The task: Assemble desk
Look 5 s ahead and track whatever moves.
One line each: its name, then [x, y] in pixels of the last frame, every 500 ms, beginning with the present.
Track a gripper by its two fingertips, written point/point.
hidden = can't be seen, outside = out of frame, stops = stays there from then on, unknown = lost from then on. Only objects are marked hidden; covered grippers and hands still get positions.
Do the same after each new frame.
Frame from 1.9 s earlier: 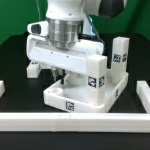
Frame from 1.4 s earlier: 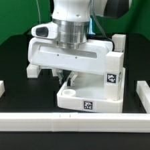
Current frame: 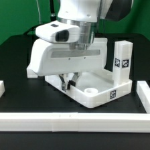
white desk top with two attached legs: [92, 80] [89, 79] [83, 80] [83, 82] [93, 86] [99, 90] [99, 91] stops
gripper: [68, 88]/[70, 88] [75, 90]/[77, 89] [84, 92]/[85, 91] [88, 95]/[88, 94] [103, 99]/[103, 98] [112, 102]/[111, 101] [114, 100]/[111, 90] [79, 85]/[81, 74] [75, 86]/[80, 75] [55, 80]/[80, 75] [33, 69]/[66, 69]

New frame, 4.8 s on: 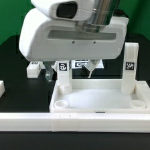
gripper: [51, 77]/[81, 75] [19, 64]/[51, 67] [10, 60]/[40, 64] [7, 57]/[31, 60] [13, 56]/[34, 58] [21, 55]/[41, 57] [26, 54]/[44, 55] [29, 52]/[47, 54] [33, 55]/[51, 57] [34, 54]/[52, 56] [33, 57]/[51, 59]

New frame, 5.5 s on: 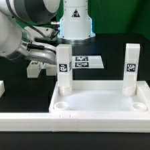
white desk leg: [52, 65] [52, 65] [52, 65] [52, 65] [52, 65] [52, 65] [52, 65] [52, 66] [51, 65] [50, 59] [48, 54]
gripper: [33, 59]/[51, 62] [31, 55]/[49, 58] [37, 54]/[54, 57] [43, 58]/[61, 60] [42, 61]/[60, 63] [44, 61]/[62, 63] [45, 61]/[64, 64] [43, 63]/[61, 66] [47, 64]/[55, 65] [45, 64]/[52, 65] [40, 47]/[49, 48]

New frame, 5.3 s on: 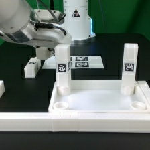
white desk leg: [47, 51] [43, 46] [39, 42] [35, 43] [35, 47] [42, 53] [60, 57] [90, 61] [118, 61] [124, 62] [129, 64]
gripper: [42, 48]/[50, 49] [34, 43]/[44, 43] [35, 38]/[45, 38] [26, 33]/[38, 33] [31, 39]/[44, 39] [28, 42]/[42, 43] [68, 46]/[82, 46] [77, 49]/[92, 49] [112, 50]/[129, 50] [115, 49]/[131, 49] [121, 52]/[136, 52]

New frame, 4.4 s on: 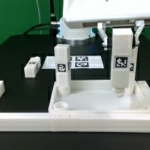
white desk leg: [121, 61] [129, 64] [133, 65] [140, 67] [142, 70] [143, 73] [143, 76] [143, 76] [143, 76] [142, 74] [142, 72]
gripper: [113, 49]/[129, 48] [121, 52]/[136, 52] [124, 53]/[139, 52] [133, 55]/[147, 55] [134, 57]/[149, 57] [136, 61]/outside [134, 63]/[149, 63] [135, 63]/[149, 63] [135, 63]/[149, 63] [133, 62]/[148, 62] [133, 57]/[148, 57]

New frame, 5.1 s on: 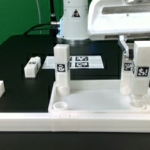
white desk leg: [142, 71] [143, 75] [143, 76] [143, 77] [143, 79] [143, 81] stops
gripper: [133, 58]/[148, 58] [135, 62]/[149, 61] [134, 64]/[149, 63] [134, 65]/[149, 65] [135, 65]/[149, 64] [126, 65]/outside [134, 54]/outside [133, 44]/outside [126, 53]/outside [122, 55]/outside [127, 59]/outside

